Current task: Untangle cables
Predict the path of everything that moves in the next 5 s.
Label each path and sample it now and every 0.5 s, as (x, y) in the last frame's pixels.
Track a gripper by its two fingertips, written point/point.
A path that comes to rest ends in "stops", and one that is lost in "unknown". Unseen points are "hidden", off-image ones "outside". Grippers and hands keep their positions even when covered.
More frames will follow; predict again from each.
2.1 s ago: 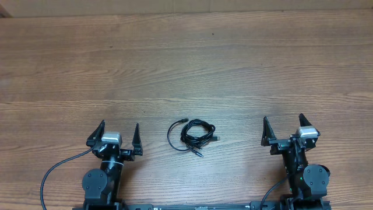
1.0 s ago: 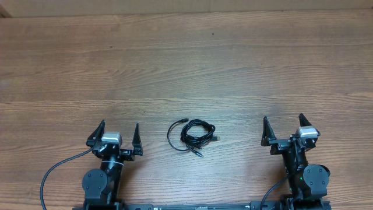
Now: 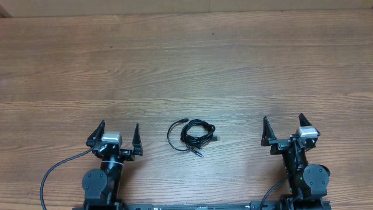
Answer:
robot's left gripper: (106, 122)/(137, 124) (106, 122)/(137, 124) (106, 122)/(137, 124) (106, 122)/(137, 124) (106, 122)/(137, 124) (106, 122)/(137, 124) (108, 122)/(139, 125) (108, 122)/(140, 127) (111, 112)/(144, 122) (144, 108)/(167, 123) (155, 110)/(175, 116)

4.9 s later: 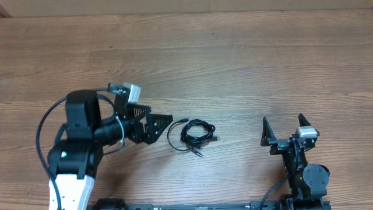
black cable bundle: (194, 135) (194, 135) (194, 135) (194, 135) (194, 135) (192, 133) (180, 117) (172, 119) stops
robot's left gripper: (152, 110)/(172, 117) (171, 116)/(197, 128) (185, 121)/(203, 131) (194, 126)/(213, 138) (196, 128)/(211, 138) (204, 129)/(204, 129) (175, 107)/(177, 107) (153, 118)/(180, 109) (152, 124)/(167, 112) (157, 133)/(165, 116) (160, 130)/(163, 123)

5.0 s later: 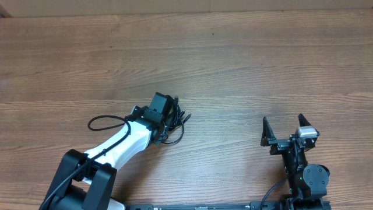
black cable bundle: (171, 119) (173, 114) (174, 109) (177, 111) (184, 113) (202, 118) (207, 113) (196, 100) (195, 97) stops
robot's left gripper: (160, 130)/(163, 123) (160, 119)/(161, 119) (161, 110)/(162, 110) (162, 111)/(163, 110) (173, 111)/(174, 111) (193, 118)/(194, 118) (198, 119)/(198, 118) (188, 110)/(188, 109) (190, 108)/(190, 107) stops
robot's right gripper: (267, 118)/(299, 115) (267, 118)/(299, 115) (267, 118)/(299, 115) (265, 119)/(297, 115) (250, 128)/(256, 127) (244, 135)/(246, 134) (243, 136)/(244, 136) (248, 130)/(247, 133) (248, 128)/(246, 131) (235, 123)/(233, 127) (221, 115)/(220, 118)

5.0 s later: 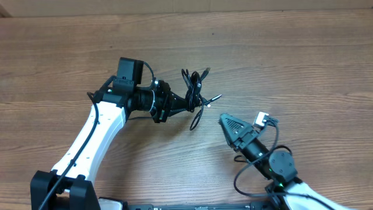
black cable bundle: (195, 95) (192, 93) (191, 95) (197, 99) (200, 102) (187, 93) (183, 92) (183, 92) (180, 96) (177, 98) (182, 100)
robot's left gripper: (190, 105)/(190, 105) (185, 103)/(185, 102) (184, 105)/(184, 105) (192, 111)/(192, 110) (194, 112)/(194, 112) (182, 104)/(182, 103) (177, 101)/(177, 100) (179, 101)/(179, 100) (173, 110)/(174, 107) (172, 110)/(173, 107) (176, 111)/(176, 109)
robot's right gripper: (221, 115)/(220, 118) (208, 107)/(207, 109) (208, 107)/(207, 109) (208, 107)/(207, 109) (207, 108)/(207, 108) (208, 116)/(208, 116) (213, 118)/(213, 118) (210, 112)/(213, 115) (204, 116)/(206, 120) (203, 121)/(204, 127) (204, 113)/(204, 117)

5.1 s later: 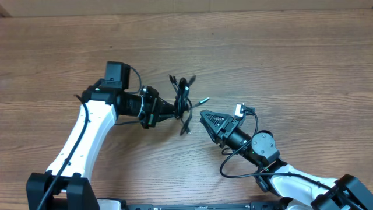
black cable bundle: (184, 100) (192, 105) (196, 108) (195, 109) (193, 106) (191, 104) (188, 103) (191, 104) (200, 109) (193, 109) (183, 107)
robot's left gripper: (178, 112)/(179, 111) (186, 116)/(186, 116) (190, 119)/(191, 119) (190, 120)/(191, 119) (190, 119)/(190, 119) (185, 114)/(186, 114) (183, 113)/(183, 113) (185, 113)/(185, 112) (194, 116)/(195, 116) (181, 110)/(181, 110) (178, 109)/(178, 109)
robot's right gripper: (203, 113)/(203, 117) (203, 112)/(202, 115) (202, 112)/(200, 116) (201, 113)/(201, 114) (204, 116)/(204, 116) (211, 115)/(212, 122) (206, 109)/(201, 125) (207, 107)/(201, 120) (205, 112)/(204, 114) (217, 122)/(217, 122) (218, 108)/(223, 121)

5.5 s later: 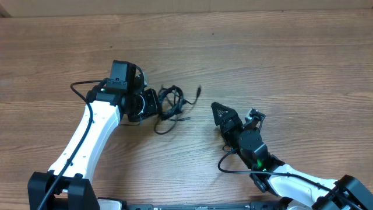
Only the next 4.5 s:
black cable bundle: (173, 106) (171, 105) (181, 102) (186, 103) (189, 104) (189, 104) (178, 98) (175, 94) (178, 84) (180, 78)
robot's left gripper: (161, 109)/(161, 109) (156, 108)/(157, 107) (170, 110)/(170, 110) (177, 112)/(177, 112) (182, 115)/(182, 114) (180, 112)/(180, 112) (167, 104)/(167, 104) (165, 101)/(166, 100) (175, 86)/(175, 86) (172, 91)/(172, 90)
robot's right gripper: (215, 105)/(221, 119) (204, 110)/(212, 117) (195, 125)/(203, 130) (194, 124)/(201, 128) (197, 126)/(198, 127) (201, 129)/(201, 130) (203, 131)/(203, 131) (201, 137)/(201, 137) (202, 144)/(203, 144) (197, 139)/(207, 149)

